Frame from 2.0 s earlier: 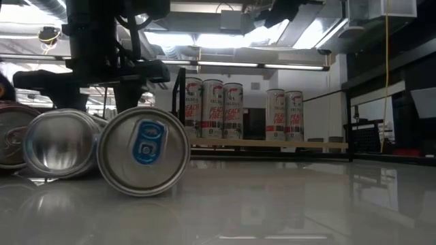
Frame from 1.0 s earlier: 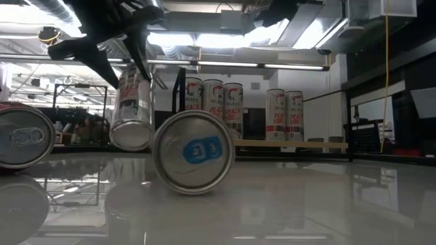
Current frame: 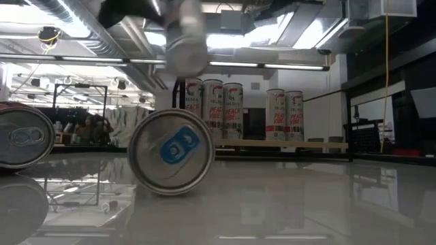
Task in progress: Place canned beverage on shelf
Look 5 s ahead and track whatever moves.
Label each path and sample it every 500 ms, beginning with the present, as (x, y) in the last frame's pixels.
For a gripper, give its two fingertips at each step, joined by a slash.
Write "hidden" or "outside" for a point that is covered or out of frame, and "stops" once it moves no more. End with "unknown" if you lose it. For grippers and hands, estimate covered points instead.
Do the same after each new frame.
white Celsius Peach Vibe can: (184, 35) (221, 45) (242, 66) (246, 80) (259, 74) (265, 86) (265, 101) (265, 106) (265, 106) (271, 106) (271, 106)
blue Red Bull can: (172, 151) (118, 151) (65, 149) (45, 148) stops
robot's left gripper: (174, 23)/outside outside (228, 48)/(242, 44) (231, 60)/(246, 56) (241, 44)/(257, 40) (254, 63)/(271, 62) (252, 81)/(268, 82) (254, 85)/(273, 85) (254, 85)/(274, 84) (259, 88)/(281, 84) (256, 87)/(280, 85)
robot's right gripper: (269, 0)/(269, 11) outside outside outside outside/(266, 1) (268, 2)/(274, 10) (270, 4)/(275, 12) stops

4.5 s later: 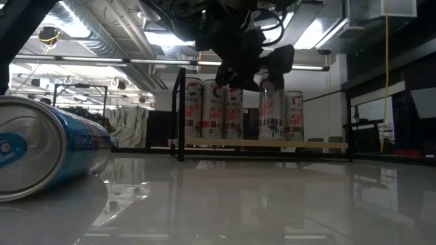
robot's left gripper: (259, 88)/(281, 84) (256, 87)/(280, 85) (257, 80)/(281, 77) (254, 63)/(279, 57) (218, 23)/(238, 16) (191, 7)/outside (195, 12)/(211, 0) stops
robot's right gripper: (270, 4)/(275, 12) (272, 5)/(276, 13) (271, 5)/(277, 13) (271, 5)/(277, 14) (272, 10)/(282, 20) (261, 43)/(274, 54) (262, 60)/(275, 68) (263, 64)/(275, 71) (266, 74)/(278, 80) (262, 76)/(273, 82) (260, 68)/(273, 75)

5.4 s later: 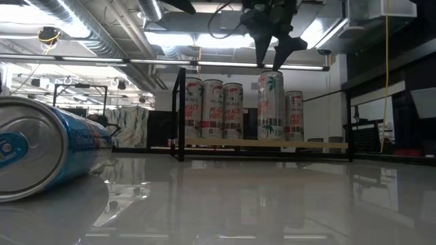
robot's right gripper: (258, 66)/(273, 73) (259, 67)/(274, 73) (258, 67)/(273, 73) (256, 66)/(275, 73) (254, 66)/(277, 74) (254, 68)/(278, 76) (256, 79)/(280, 85) (257, 80)/(280, 86) (260, 82)/(277, 85) (260, 81)/(270, 85) (266, 83)/(263, 86)

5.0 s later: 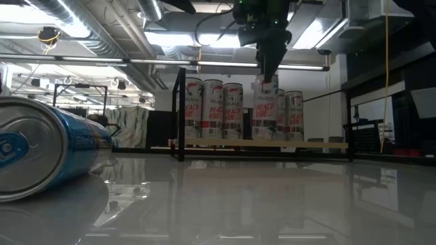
white Celsius Peach Vibe can: (266, 107) (263, 108) (260, 109) (259, 110) (258, 110) (260, 111) (261, 111) (259, 112) (257, 112) stops
robot's right gripper: (266, 83)/(263, 86) (266, 88)/(263, 90) (265, 87)/(259, 90) (264, 89)/(257, 89) (261, 88)/(254, 88) (262, 89)/(255, 89) (266, 89)/(258, 89) (261, 92)/(254, 92) (260, 92)/(253, 92) (260, 92)/(253, 92) (257, 93)/(249, 91)

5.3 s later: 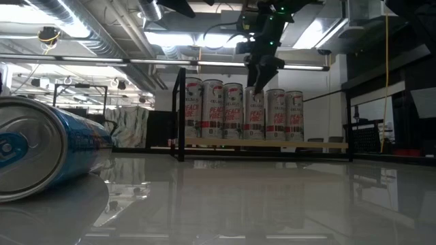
blue Red Bull can: (45, 148) (45, 148) (45, 148) (45, 148) (45, 148) (45, 148) (45, 148) (45, 148) (49, 148) (63, 148) (85, 148)
robot's left gripper: (195, 17)/(212, 5) (194, 15)/(210, 3) outside outside outside (104, 27)/outside (52, 76)/(123, 54) (34, 99)/(114, 85) (18, 135)/(101, 128) (42, 162)/(122, 156) (78, 159)/(131, 155)
robot's right gripper: (255, 93)/(248, 90) (257, 86)/(250, 82) (255, 48)/(250, 45) outside/(247, 12) outside outside outside outside outside outside outside

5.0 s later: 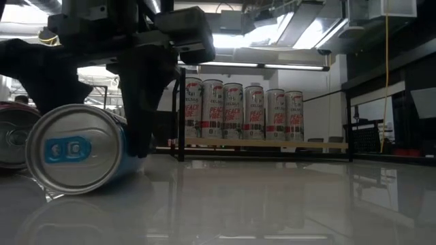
blue Red Bull can: (85, 148) (137, 82) (157, 32) (79, 57) (0, 97) (0, 97) (9, 87) (19, 87) stops
robot's left gripper: (78, 159)/(131, 155) (119, 120)/(166, 106) outside outside outside outside outside/(25, 43) (15, 80)/(86, 63) (68, 88)/(126, 64) (108, 40)/outside (99, 45)/outside

